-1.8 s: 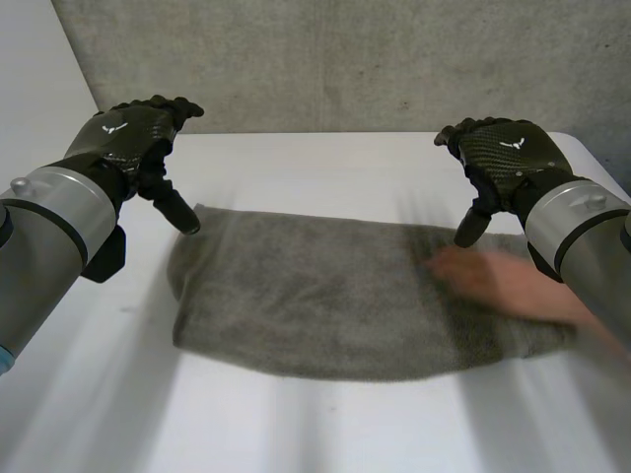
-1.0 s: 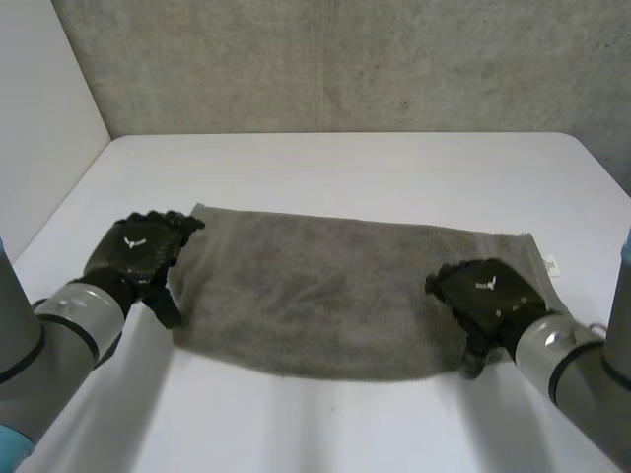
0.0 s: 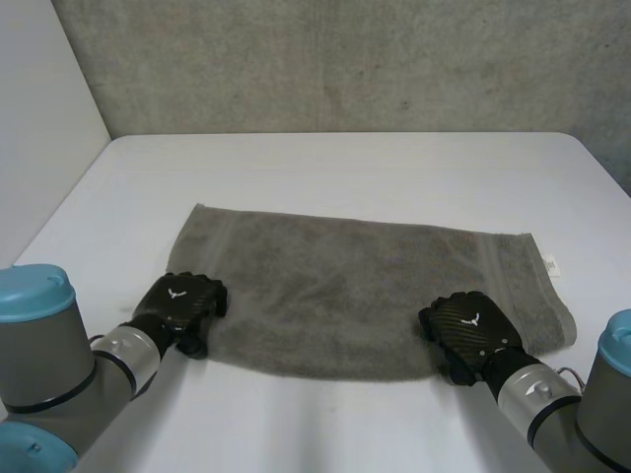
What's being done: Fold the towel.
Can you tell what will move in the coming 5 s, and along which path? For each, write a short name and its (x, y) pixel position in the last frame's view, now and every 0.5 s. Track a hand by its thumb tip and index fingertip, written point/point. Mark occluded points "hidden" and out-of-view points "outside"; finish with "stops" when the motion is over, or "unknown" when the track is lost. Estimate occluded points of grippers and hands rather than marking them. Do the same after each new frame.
gray towel: (359, 294) (363, 282) (366, 286) (340, 91) (355, 201) (349, 286) (346, 298) stops
left robot hand: (201, 351)/(221, 313) (188, 271)/(200, 249) (170, 225)/(183, 206) outside (168, 195)/(177, 177) (194, 267)/(207, 199) (194, 285)/(205, 195) (190, 288)/(202, 194) (192, 293)/(203, 200) (199, 303)/(212, 210) (209, 316)/(225, 223)
right robot hand: (451, 374)/(430, 337) (481, 293)/(465, 268) (519, 225)/(502, 206) outside (471, 195)/(453, 179) (456, 271)/(423, 212) (479, 338)/(446, 264) (502, 351)/(473, 292) (510, 321)/(487, 281) (512, 310)/(493, 279) (514, 316)/(498, 293)

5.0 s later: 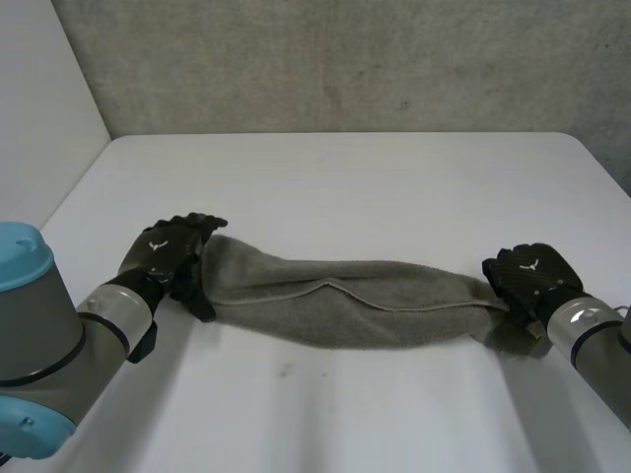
gray towel: (344, 299) (347, 299) (379, 287) (403, 268) (405, 267) (404, 268) (399, 272) (385, 284) (378, 287) (361, 295) (317, 284)
left robot hand: (209, 316)/(225, 223) (209, 316)/(225, 222) (233, 324)/(252, 230) (299, 322)/(314, 234) (340, 331)/(344, 246) (333, 291)/(326, 248) (273, 282)/(276, 267) (233, 317)/(246, 277) (216, 294)/(226, 268) (194, 280)/(202, 265) (158, 272)/(169, 259)
right robot hand: (514, 316)/(498, 293) (518, 298)/(504, 276) (523, 228)/(510, 207) (519, 173)/(501, 149) (515, 173)/(495, 150) (514, 173)/(494, 152) (516, 180)/(495, 159) (507, 204)/(488, 184) (505, 210)/(490, 191) (504, 232)/(491, 214) (506, 273)/(489, 256)

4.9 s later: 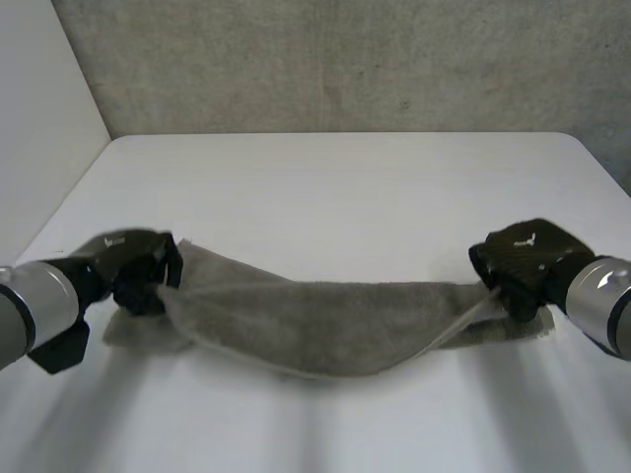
gray towel: (315, 314) (325, 162) (307, 160) (302, 201) (297, 241) (294, 264) (295, 260) (297, 255) (300, 269) (307, 223) (318, 130)
left robot hand: (161, 299)/(173, 287) (148, 167)/(155, 148) (161, 196)/(170, 173) (177, 265)/(200, 215) (193, 334)/(229, 256) (205, 357)/(238, 279) (189, 310)/(202, 263) (146, 300)/(155, 272) (135, 338)/(146, 317) (142, 284)/(153, 266) (154, 161)/(163, 149)
right robot hand: (508, 302)/(490, 287) (500, 158)/(486, 135) (473, 186)/(459, 161) (485, 220)/(472, 199) (497, 255)/(486, 236) (504, 277)/(494, 260) (505, 279)/(495, 262) (507, 279)/(496, 261) (504, 305)/(490, 286) (492, 259)/(475, 238) (476, 153)/(459, 131)

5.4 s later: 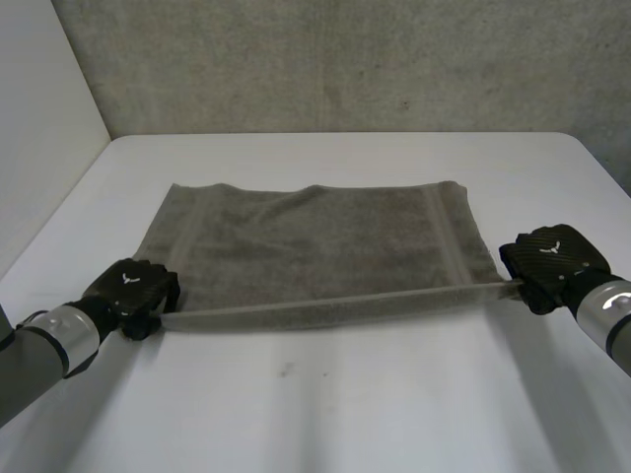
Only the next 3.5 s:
gray towel: (317, 255) (315, 262) (315, 262) (315, 264) (318, 270) (318, 263) stops
left robot hand: (156, 323)/(170, 309) (150, 362)/(180, 314) (126, 335)/(137, 316) (110, 322)/(123, 305) (163, 352)/(188, 289) (139, 324)/(150, 296) (98, 294)/(110, 278) (59, 236)/(75, 222)
right robot hand: (527, 295)/(514, 279) (528, 302)/(516, 285) (528, 305)/(518, 289) (532, 303)/(521, 286) (525, 318)/(511, 301) (526, 319)/(513, 302) (561, 280)/(548, 263) (611, 223)/(596, 206)

